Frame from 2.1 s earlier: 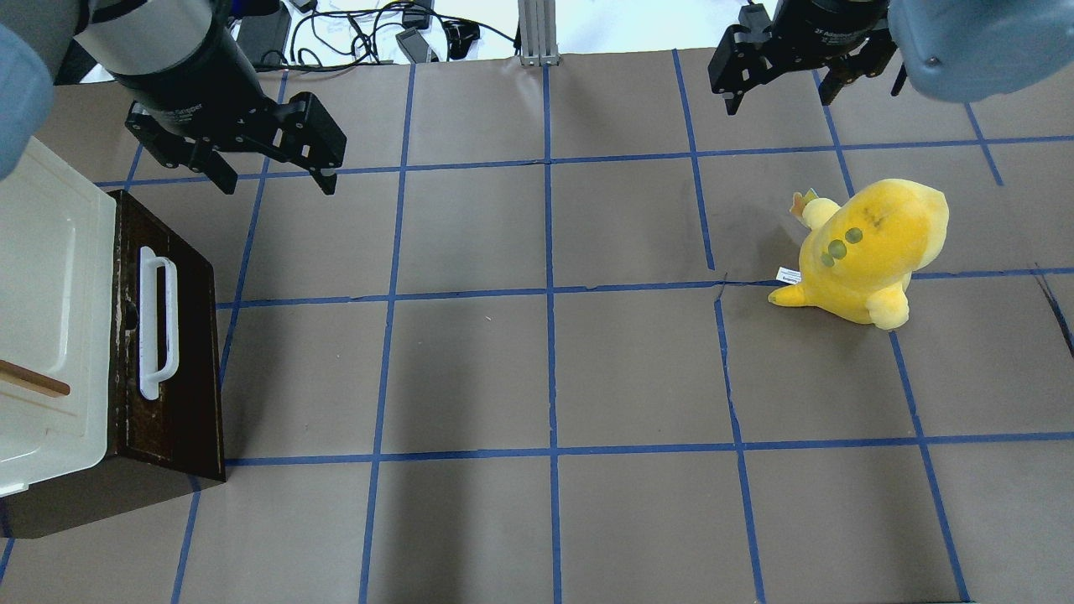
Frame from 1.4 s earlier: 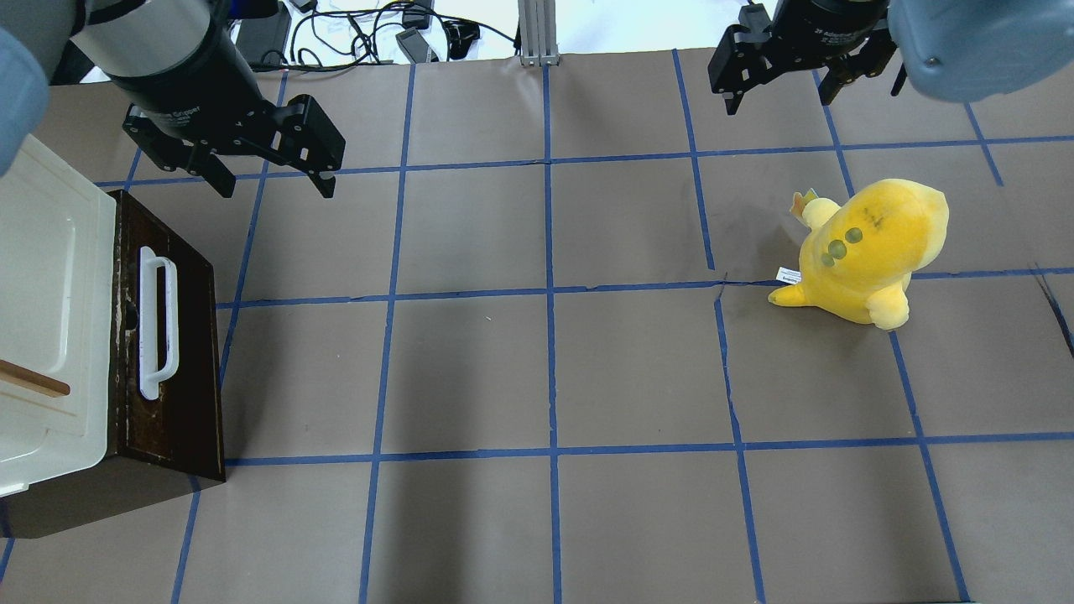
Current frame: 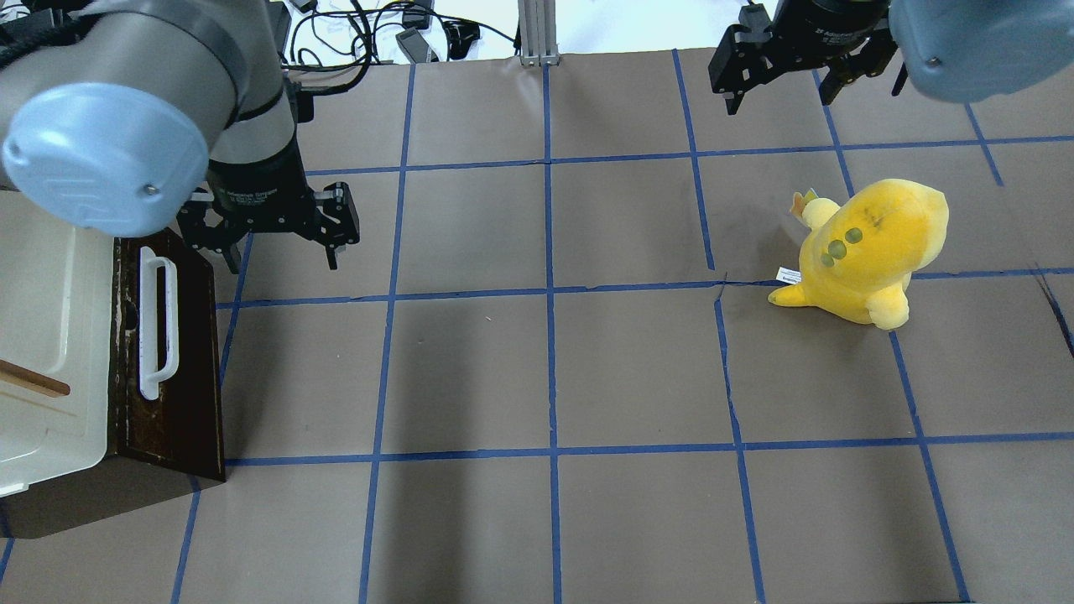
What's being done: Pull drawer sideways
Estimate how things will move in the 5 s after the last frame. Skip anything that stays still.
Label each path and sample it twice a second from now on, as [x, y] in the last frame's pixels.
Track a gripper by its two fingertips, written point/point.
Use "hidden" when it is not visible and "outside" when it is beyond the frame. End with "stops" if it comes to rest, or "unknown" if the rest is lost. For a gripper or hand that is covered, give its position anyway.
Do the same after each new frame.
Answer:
robot's left gripper: [244, 266]/[331, 261] [248, 341]/[327, 342] [255, 365]/[325, 374] [225, 334]/[285, 360] [198, 301]/[250, 338] [157, 306]/[212, 343] [144, 317]/[185, 342] [138, 311]/[180, 332] [146, 316]/[180, 331] stops

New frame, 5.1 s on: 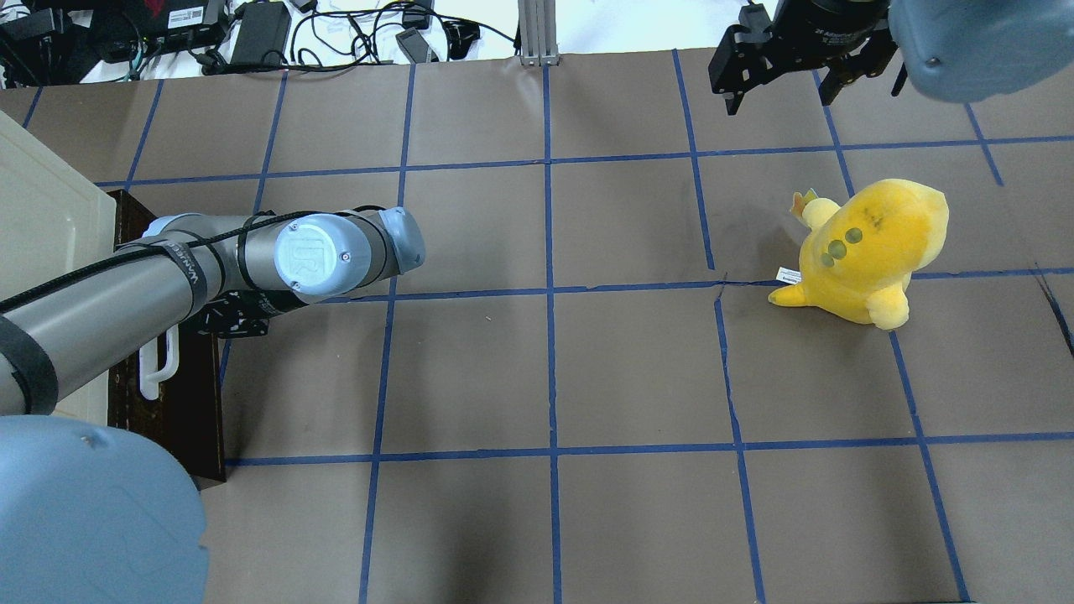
dark wooden drawer with white handle: [138, 331] [138, 331] [138, 330] [141, 329] [144, 329] [147, 329] [151, 329] [155, 327] [159, 327] stops
robot's left gripper: [151, 317]/[174, 332] [156, 320]/[169, 328] [157, 317]/[169, 325] [160, 316]/[172, 324] [162, 317]/[174, 324] [169, 315]/[181, 323] [176, 314]/[188, 321] [185, 311]/[196, 319] [192, 310]/[203, 318] [197, 309]/[208, 317] [204, 308]/[215, 316]

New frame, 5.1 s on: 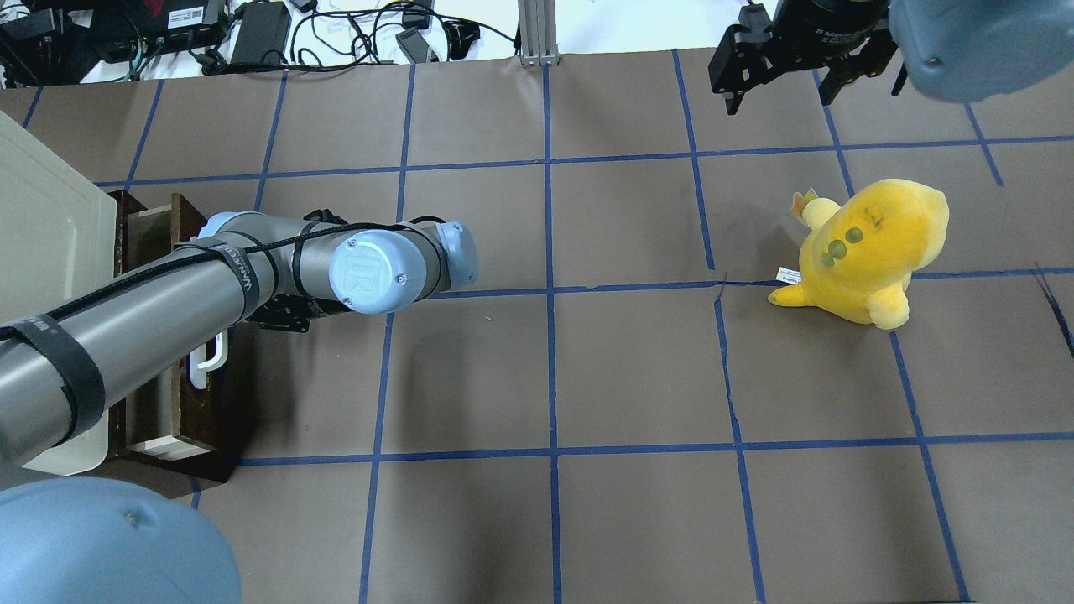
robot's left gripper: [205, 308]/[216, 316] [211, 308]/[221, 317] [211, 306]/[222, 314] [211, 306]/[221, 314] [212, 308]/[222, 316] [217, 307]/[227, 315] [219, 306]/[230, 315] [221, 306]/[231, 314] [222, 289]/[233, 298] [229, 290]/[239, 298] [236, 294]/[247, 302]

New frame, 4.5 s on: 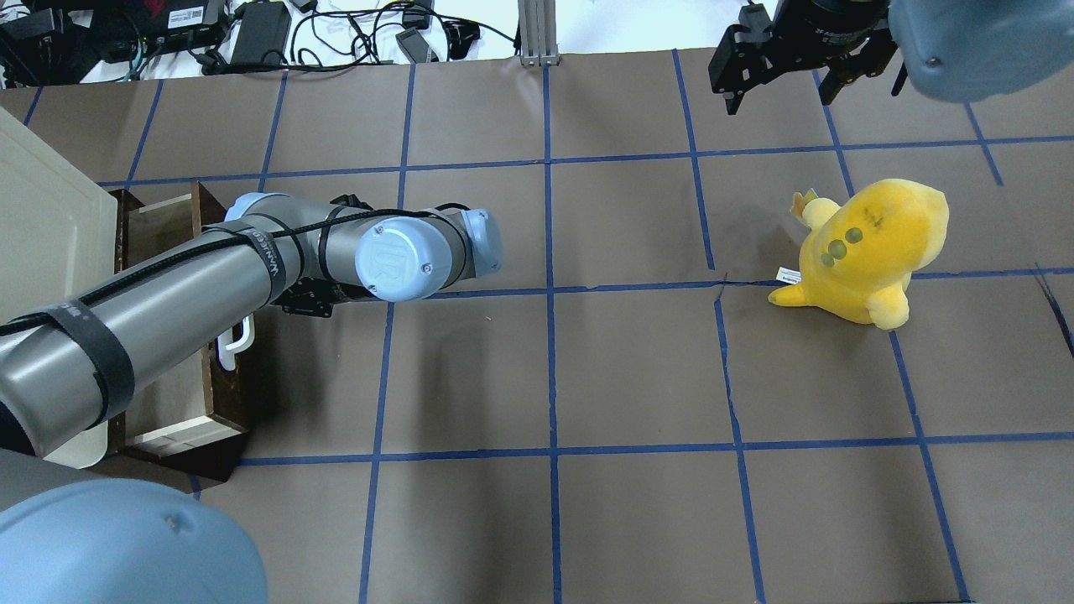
robot's left gripper: [230, 290]/[240, 298] [237, 294]/[248, 302] [242, 295]/[252, 303] [246, 295]/[257, 304] [249, 294]/[259, 302] [256, 296]/[266, 304] [257, 292]/[269, 302] [243, 270]/[291, 306] [262, 246]/[336, 274] [300, 236]/[386, 237] [285, 206]/[374, 201]

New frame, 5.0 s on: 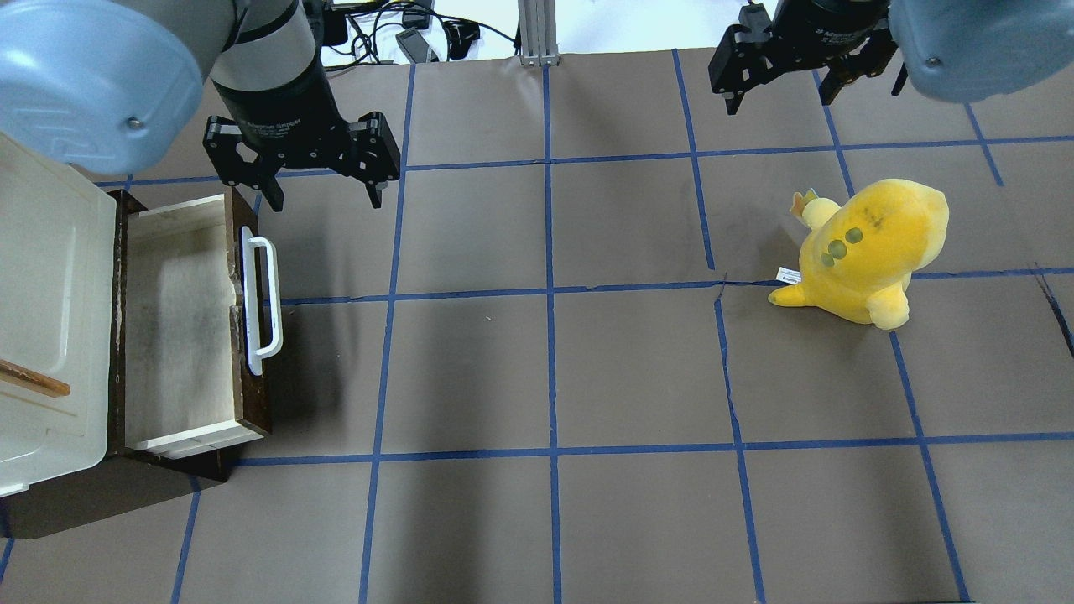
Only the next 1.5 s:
robot's left gripper: [285, 208]/[374, 204] [277, 194]/[365, 189] [261, 190]/[349, 183] [253, 193]/[343, 187]

